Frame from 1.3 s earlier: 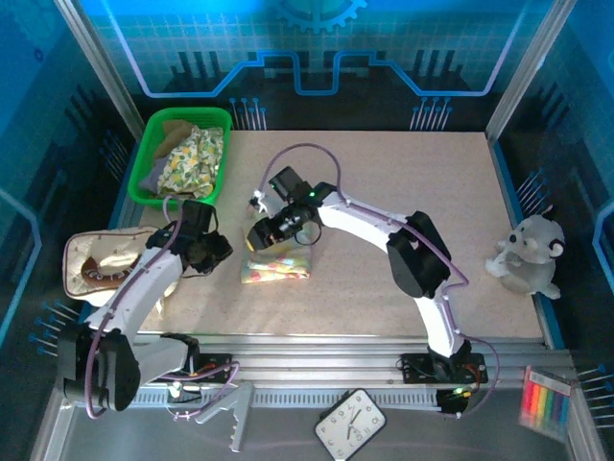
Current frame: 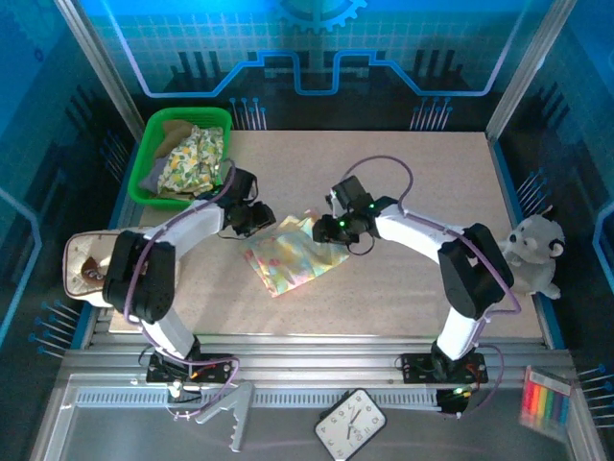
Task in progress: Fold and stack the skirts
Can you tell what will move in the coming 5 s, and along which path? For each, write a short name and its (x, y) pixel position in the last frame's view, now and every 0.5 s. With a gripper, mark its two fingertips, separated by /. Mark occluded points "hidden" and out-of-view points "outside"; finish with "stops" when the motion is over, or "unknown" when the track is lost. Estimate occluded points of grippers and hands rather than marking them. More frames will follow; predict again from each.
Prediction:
pastel tie-dye skirt: (296, 254) (296, 250) (296, 247) (296, 243) (293, 243) (291, 244) (290, 243) (290, 244) (310, 239) (331, 234) (360, 225)
robot's left gripper: (262, 228)/(271, 223) (246, 248)/(272, 229) (245, 245)/(270, 225) (279, 240)/(289, 236) (265, 253)/(276, 247) (266, 250)/(278, 244) (266, 232)/(284, 223) (253, 260)/(273, 239) (226, 246)/(242, 218) (178, 258)/(190, 225) (179, 261)/(193, 229)
robot's right gripper: (316, 238)/(326, 239) (303, 223)/(316, 217) (300, 216)/(301, 216) (304, 210)/(304, 209) (308, 207)/(311, 207) (316, 240)/(317, 240) (310, 226)/(312, 226) (296, 229)/(304, 229) (265, 227)/(289, 221) (273, 257)/(299, 240) (353, 231)/(381, 222)

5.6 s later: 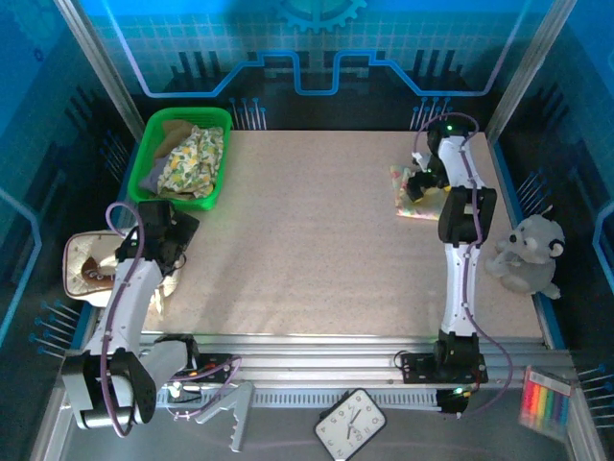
lemon print skirt: (193, 163) (193, 163) (193, 163) (193, 163) (196, 159) (203, 149) (265, 178) (309, 201) (323, 208) stops
robot's left gripper: (172, 258)/(188, 226) (167, 248)/(187, 217) (164, 188)/(193, 168) (185, 177)/(203, 173) (189, 171)/(189, 171) (220, 116)/(220, 115) (320, 174)/(321, 174) (356, 203)/(375, 198) (273, 219)/(296, 198) (261, 232)/(280, 207) (282, 239)/(297, 213)
robot's right gripper: (416, 201)/(443, 192) (432, 202)/(458, 189) (422, 154)/(457, 146) (397, 165)/(427, 173) (393, 163)/(421, 173) (403, 152)/(430, 167) (375, 179)/(396, 186) (371, 224)/(391, 233) (383, 234)/(399, 250) (386, 233)/(392, 241) (389, 215)/(390, 215)

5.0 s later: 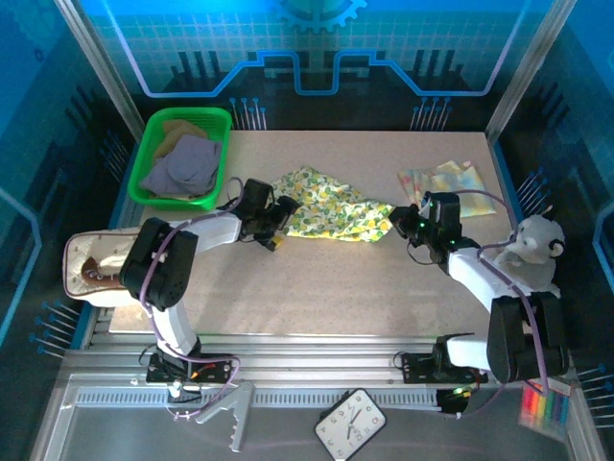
lemon print skirt: (326, 207) (330, 209) (333, 210) (330, 199) (321, 180) (315, 207) (310, 266) (317, 249) (321, 231) (321, 230) (322, 224)
robot's left gripper: (282, 239)/(297, 213) (300, 235)/(307, 221) (298, 222)/(299, 222) (273, 124)/(273, 124) (248, 99)/(248, 99) (207, 154)/(207, 154) (251, 174)/(251, 174) (278, 179)/(278, 179) (267, 132)/(295, 122) (273, 164)/(294, 144) (289, 167)/(306, 147)
robot's right gripper: (389, 215)/(390, 215) (390, 213)/(390, 214) (392, 211)/(392, 212) (407, 138)/(407, 138) (406, 110)/(407, 110) (380, 162)/(381, 161) (373, 199)/(373, 199) (371, 201)/(372, 201) (365, 154)/(382, 168) (349, 163)/(369, 179) (343, 156)/(361, 176)

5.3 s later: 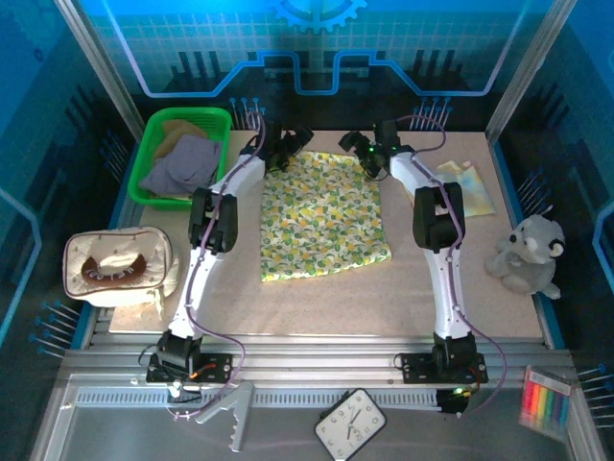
lemon print skirt: (322, 215) (322, 214) (322, 214) (323, 210) (323, 206) (323, 201) (323, 201) (323, 201) (321, 202) (318, 204) (317, 206)
robot's left gripper: (291, 156)/(307, 137) (273, 171)/(292, 149) (277, 238)/(298, 216) (274, 220)/(297, 202) (253, 226)/(276, 204) (247, 268)/(262, 250) (261, 263)/(269, 252) (263, 262)/(268, 255) (255, 242)/(255, 241) (256, 191)/(256, 191) (259, 192)/(260, 192)
robot's right gripper: (342, 146)/(360, 165) (356, 166)/(378, 184) (350, 208)/(373, 225) (348, 208)/(370, 225) (371, 219)/(393, 236) (375, 242)/(391, 259) (373, 238)/(383, 250) (377, 249)/(382, 254) (383, 240)/(384, 240) (385, 208)/(386, 209) (379, 204)/(379, 204)

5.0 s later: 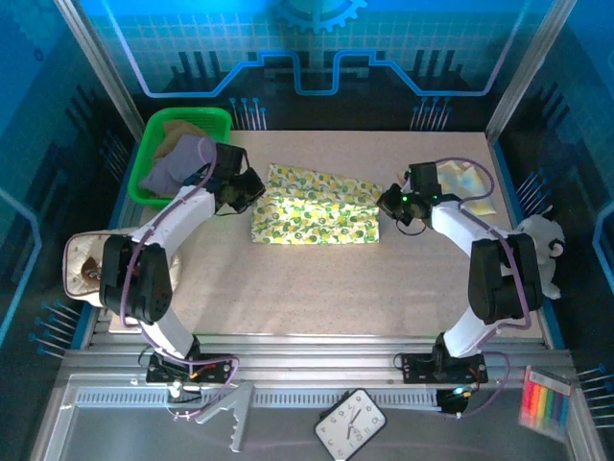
robot's left gripper: (259, 192)/(260, 192) (254, 221)/(255, 220) (269, 169)/(269, 168) (270, 165)/(278, 159) (270, 180)/(292, 161) (278, 184)/(299, 166) (284, 174)/(302, 154) (285, 176)/(301, 156) (286, 176)/(303, 156) (287, 175)/(307, 155) (315, 214)/(333, 191)
robot's right gripper: (379, 204)/(379, 204) (379, 224)/(379, 224) (380, 197)/(380, 198) (379, 193)/(385, 200) (360, 181)/(381, 198) (347, 178)/(368, 194) (336, 165)/(355, 182) (344, 167)/(362, 185) (368, 172)/(388, 190) (375, 190)/(397, 210) (374, 223)/(388, 248)

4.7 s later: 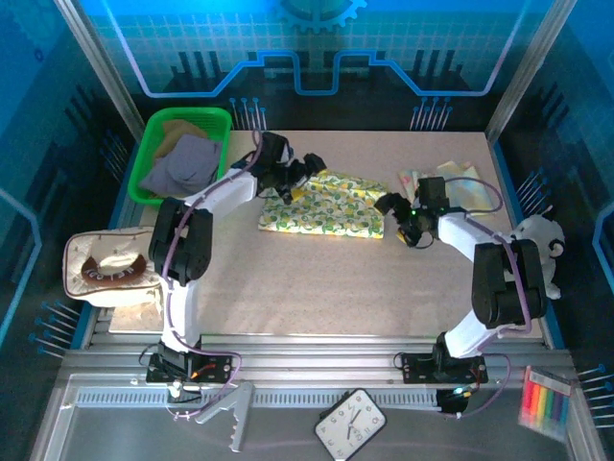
lemon print skirt: (323, 203) (323, 203) (322, 203) (322, 203) (322, 204) (322, 205) (317, 203) (307, 202) (304, 202) (300, 204) (298, 207)
robot's left gripper: (303, 192)/(322, 172) (315, 216)/(332, 194) (313, 224)/(331, 202) (313, 224)/(332, 202) (314, 226)/(333, 203) (335, 210)/(338, 207) (326, 231)/(327, 231) (298, 215)/(305, 208) (268, 228)/(269, 227) stops
robot's right gripper: (377, 209)/(396, 232) (368, 220)/(381, 244) (362, 217)/(374, 241) (363, 211)/(371, 229) (370, 224)/(371, 226) (373, 227)/(373, 228) (366, 208)/(366, 208) (336, 198)/(336, 199) (324, 193)/(324, 193) (282, 231)/(282, 230) (281, 230)/(282, 229)

